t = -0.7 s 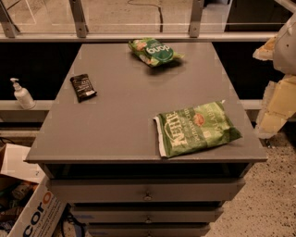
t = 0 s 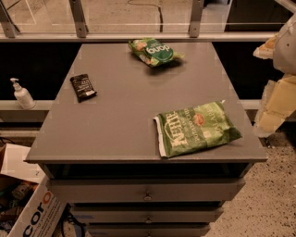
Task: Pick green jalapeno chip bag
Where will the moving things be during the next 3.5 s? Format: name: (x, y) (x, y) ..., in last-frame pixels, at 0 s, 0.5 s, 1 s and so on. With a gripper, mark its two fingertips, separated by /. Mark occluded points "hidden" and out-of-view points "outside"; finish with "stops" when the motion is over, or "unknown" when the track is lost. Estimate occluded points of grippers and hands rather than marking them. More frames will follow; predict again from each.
green Kettle jalapeno chip bag: (194, 129) (194, 129) (194, 129) (194, 129) (193, 129) (192, 130) (194, 126) (196, 122)
robot gripper: (259, 133)/(254, 54) (242, 135)/(240, 66) (225, 137)/(226, 78) (220, 142)/(214, 90) (217, 138)/(211, 99) (214, 130)/(211, 105) (215, 120)/(214, 103) (216, 112)/(216, 100)

